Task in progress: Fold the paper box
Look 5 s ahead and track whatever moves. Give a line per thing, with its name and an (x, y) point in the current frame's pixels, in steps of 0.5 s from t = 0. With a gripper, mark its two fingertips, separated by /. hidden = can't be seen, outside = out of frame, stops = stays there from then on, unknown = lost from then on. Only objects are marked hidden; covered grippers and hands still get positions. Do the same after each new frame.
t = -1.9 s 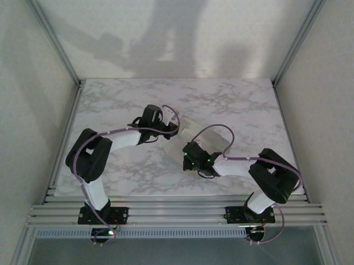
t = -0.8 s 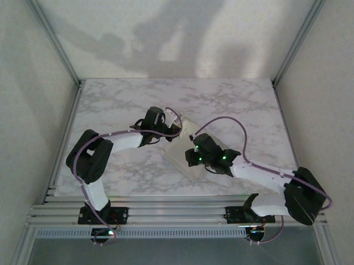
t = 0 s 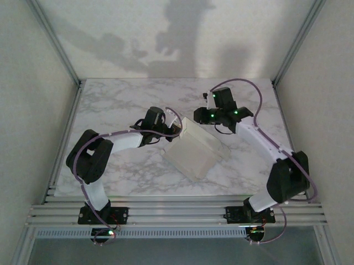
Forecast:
robot's left gripper: (181, 130)/(181, 130) (181, 130)/(181, 130) (181, 130)/(181, 130) (181, 130)/(181, 130) (180, 130)/(181, 130) (181, 130)/(182, 131) (181, 130)/(181, 130) (181, 130)/(181, 130) (181, 130)/(182, 131) (181, 130)/(182, 131) (178, 136)/(181, 139)
robot's right gripper: (195, 116)/(198, 117) (192, 118)/(195, 119) (190, 120)/(194, 120) (190, 120)/(194, 120) (188, 119)/(193, 119) (186, 117)/(191, 117) stops

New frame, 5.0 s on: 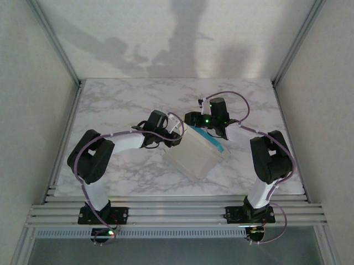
robot's left gripper: (178, 136)/(181, 139) (172, 134)/(177, 137) (166, 133)/(171, 136) (175, 130)/(179, 134) (181, 129)/(185, 133) (185, 129)/(188, 132) (186, 128)/(189, 130) (188, 127)/(190, 129) (189, 126)/(189, 126) (187, 124)/(189, 125) (183, 127)/(190, 132)

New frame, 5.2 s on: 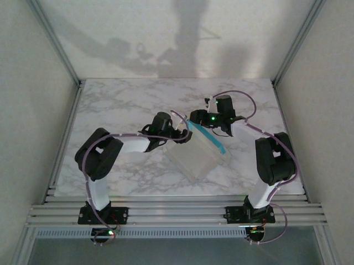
beige and blue paper box: (196, 150) (197, 150) (198, 149) (199, 149) (199, 149) (199, 149) (198, 148) (197, 147) (179, 142) stops
robot's left gripper: (181, 125)/(191, 133) (174, 130)/(187, 139) (174, 137)/(186, 144) (176, 139)/(188, 144) (177, 142)/(188, 146) (180, 141)/(191, 142) (180, 145)/(191, 146) (176, 147)/(187, 147) (166, 154)/(176, 150) (166, 149)/(175, 145) (156, 111)/(170, 110)
robot's right gripper: (189, 118)/(195, 120) (189, 113)/(197, 116) (191, 113)/(200, 116) (190, 114)/(205, 117) (192, 124)/(209, 124) (190, 157)/(207, 156) (186, 167)/(203, 169) (187, 164)/(204, 168) (184, 146)/(200, 150) (186, 146)/(202, 148) (195, 128)/(209, 132)

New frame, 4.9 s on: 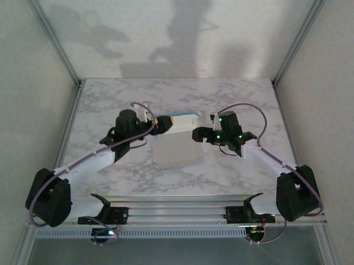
beige and blue paper box: (178, 140) (178, 140) (178, 141) (178, 141) (180, 144) (181, 144) stops
robot's left gripper: (160, 121)/(172, 119) (155, 105)/(170, 107) (153, 110)/(169, 113) (154, 112)/(170, 115) (159, 116)/(175, 119) (161, 117)/(176, 120) (161, 117)/(177, 121) stops
robot's right gripper: (194, 135)/(209, 137) (196, 113)/(207, 117) (192, 110)/(202, 114) (191, 111)/(200, 115) (192, 112)/(199, 115) (195, 115)/(203, 119) (197, 117)/(205, 121) (197, 118)/(201, 121) (202, 127)/(209, 130) (206, 136)/(211, 140) (204, 134)/(208, 138)

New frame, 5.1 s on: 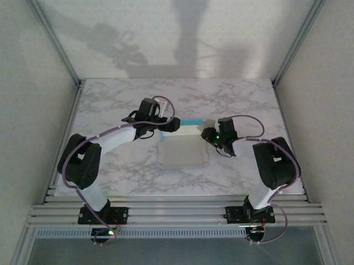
robot's right gripper: (203, 134)/(208, 137) (203, 133)/(208, 136) (200, 131)/(204, 134) (195, 130)/(199, 132) (194, 130)/(198, 133) (204, 129)/(209, 131) (209, 115)/(219, 113) (207, 116)/(215, 112) (205, 115)/(211, 112) (207, 118)/(208, 118) (206, 121)/(206, 121)

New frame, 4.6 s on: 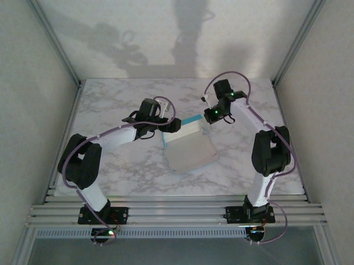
beige and blue paper box: (189, 144) (190, 144) (189, 146) (189, 148) (186, 148) (184, 148) (180, 150) stops
robot's left gripper: (163, 120)/(179, 123) (164, 120)/(179, 123) (165, 121)/(181, 124) (166, 123)/(181, 126) (166, 124)/(182, 127) (159, 115)/(173, 116) (161, 114)/(173, 114) (167, 113)/(178, 111) (170, 117)/(181, 116) stops
robot's right gripper: (208, 119)/(208, 119) (205, 122)/(205, 122) (206, 127)/(206, 127) (205, 128)/(205, 128) (204, 128)/(204, 128) (198, 127)/(198, 127) (181, 126)/(181, 126) (182, 126)/(182, 126) (182, 126)/(182, 126) (182, 126)/(182, 126) (183, 134)/(188, 132)

